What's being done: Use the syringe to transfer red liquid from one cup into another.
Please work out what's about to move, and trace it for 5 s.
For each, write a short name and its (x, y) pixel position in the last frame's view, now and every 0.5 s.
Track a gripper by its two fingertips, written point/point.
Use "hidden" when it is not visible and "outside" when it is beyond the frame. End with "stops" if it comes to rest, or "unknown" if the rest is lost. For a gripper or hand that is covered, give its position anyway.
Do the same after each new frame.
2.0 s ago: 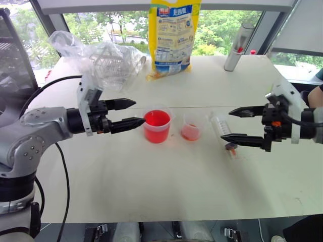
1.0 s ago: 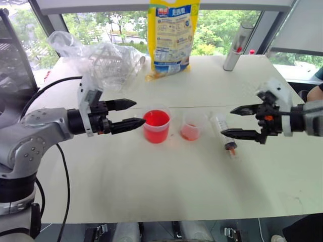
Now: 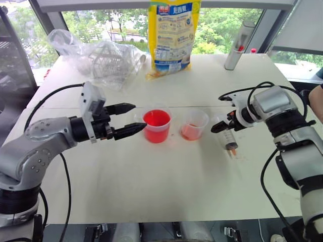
clear plastic syringe: (225, 133) (228, 130) (222, 92) (186, 56) (156, 85) (153, 100) (153, 100) (153, 101) (154, 100) (154, 98) (152, 100)
left gripper: (147, 124)/(136, 106) (147, 121)/(136, 103) (147, 104)/(137, 85) (144, 82)/(134, 62) (146, 80)/(137, 59) (157, 85)/(148, 66) (160, 81)/(155, 71) (159, 79)/(156, 75) (160, 76)/(157, 72) (160, 73)/(157, 69) (160, 70)/(156, 64)
right gripper: (211, 131)/(220, 125) (215, 130)/(223, 123) (211, 94)/(221, 86) (175, 59)/(191, 51) (145, 88)/(161, 80) (145, 102)/(158, 94) (145, 103)/(158, 94) (145, 104)/(158, 95) (146, 104)/(159, 95) (147, 104)/(160, 95) (145, 107)/(157, 98)

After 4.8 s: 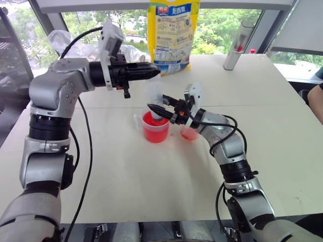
clear plastic syringe: (154, 98) (148, 103) (145, 104) (158, 79) (177, 62) (202, 78) (201, 82) (201, 84) (201, 86) (201, 88) (202, 85)
left gripper: (160, 71)/(157, 67) (159, 69)/(154, 59) (159, 75)/(149, 51) (155, 68)/(144, 46) (159, 62)/(147, 41) (195, 56)/(184, 34) (203, 54)/(197, 42) (209, 53)/(205, 48) (210, 57)/(205, 53) (205, 64)/(200, 58) (190, 65)/(182, 54)
right gripper: (147, 104)/(160, 95) (141, 112)/(153, 102) (138, 111)/(150, 100) (148, 90)/(164, 81) (164, 74)/(183, 67) (190, 84)/(206, 79) (189, 88)/(205, 82) (189, 90)/(206, 85) (189, 91)/(206, 86) (189, 91)/(206, 86) (190, 88)/(207, 83)

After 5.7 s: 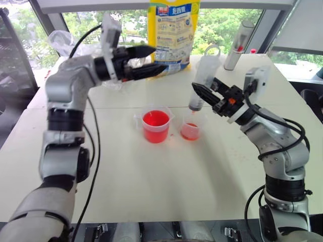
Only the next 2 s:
clear plastic syringe: (204, 81) (229, 85) (230, 115) (224, 129) (220, 130)
left gripper: (168, 66)/(156, 49) (159, 101)/(150, 80) (157, 119)/(149, 96) (154, 125)/(146, 101) (152, 127)/(144, 104)
right gripper: (192, 83)/(210, 78) (217, 84)/(228, 80) (219, 112)/(227, 108) (220, 121)/(227, 117) (225, 115)/(230, 112)

